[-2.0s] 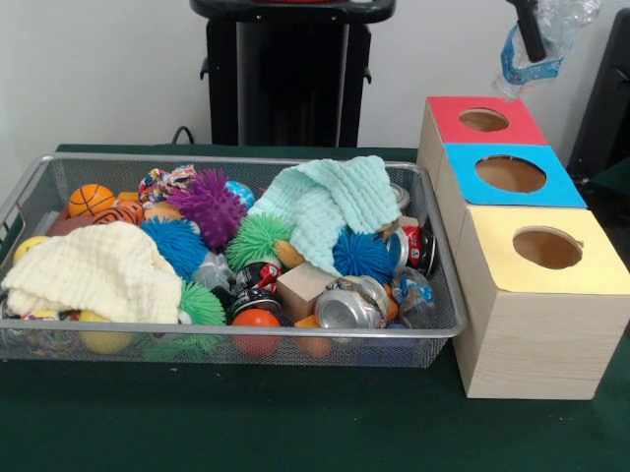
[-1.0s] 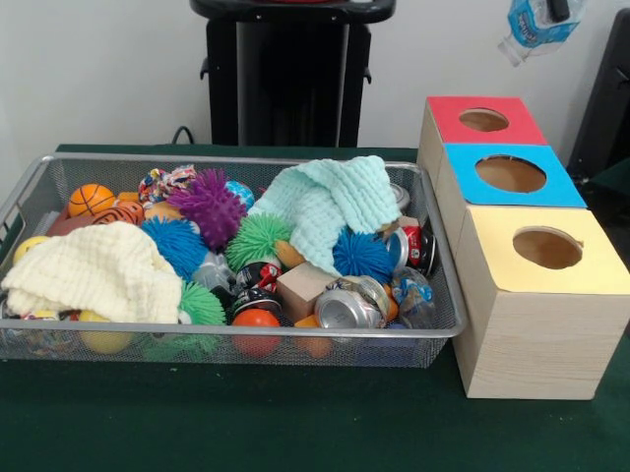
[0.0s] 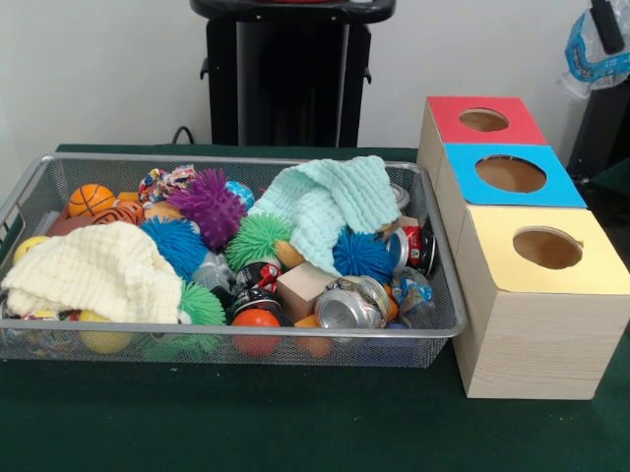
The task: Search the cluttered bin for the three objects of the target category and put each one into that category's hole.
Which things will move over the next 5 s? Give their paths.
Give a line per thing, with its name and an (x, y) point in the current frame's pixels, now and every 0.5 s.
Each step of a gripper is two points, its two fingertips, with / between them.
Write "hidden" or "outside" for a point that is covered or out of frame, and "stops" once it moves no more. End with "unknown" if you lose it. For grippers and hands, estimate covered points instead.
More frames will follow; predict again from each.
crushed clear plastic bottle with blue label: (606, 38) (589, 63) (567, 87) (550, 110) (552, 114) (543, 122) (521, 139) (507, 156) (511, 154) (541, 113) (569, 86)
gripper: (611, 42)/(610, 43) (587, 76)/(589, 74) (559, 107)/(565, 102) (541, 127)/(546, 122) (547, 132)/(551, 126) (536, 131)/(542, 126) (515, 151)/(522, 145) (494, 181)/(500, 174) (498, 177)/(503, 171) (543, 118)/(544, 116) (567, 97)/(567, 97)

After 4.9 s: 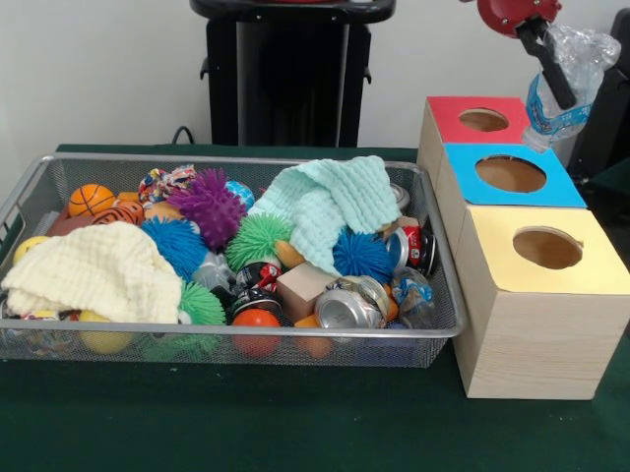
crushed clear plastic bottle with blue label: (569, 85) (572, 92) (592, 91) (627, 79) (613, 90) (551, 95) (527, 102) (527, 120) (510, 133) (504, 135) (518, 136)
gripper: (565, 97)/(565, 96) (564, 103)/(564, 103) (590, 101)/(590, 100) outside (626, 97)/(625, 97) (549, 106)/(553, 104) (524, 111)/(529, 109) (525, 128)/(530, 126) (504, 145)/(509, 142) (500, 145)/(506, 143) (508, 147)/(514, 145)

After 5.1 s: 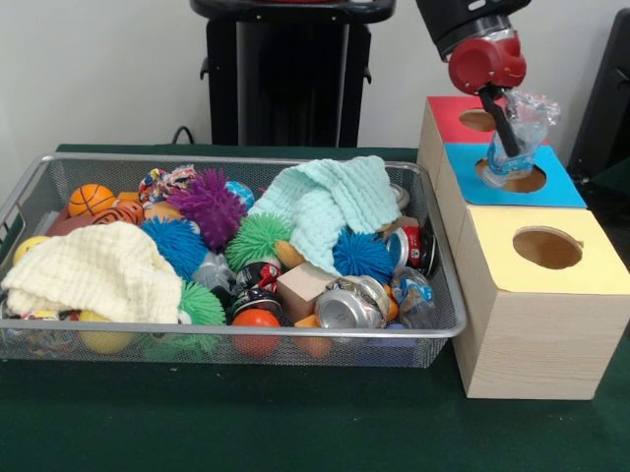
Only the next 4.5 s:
crushed clear plastic bottle with blue label: (520, 137) (566, 139) (577, 151) (576, 152) (560, 142) (552, 137) (550, 135) (551, 134) (555, 129) (557, 125)
gripper: (508, 147)/(514, 145) (560, 147)/(563, 147) (576, 161)/(578, 161) (576, 161)/(578, 161) (563, 154)/(565, 154) (551, 146)/(554, 146) (546, 145)/(550, 144) (541, 145)/(545, 146) (555, 137)/(558, 138) (554, 132)/(558, 133)

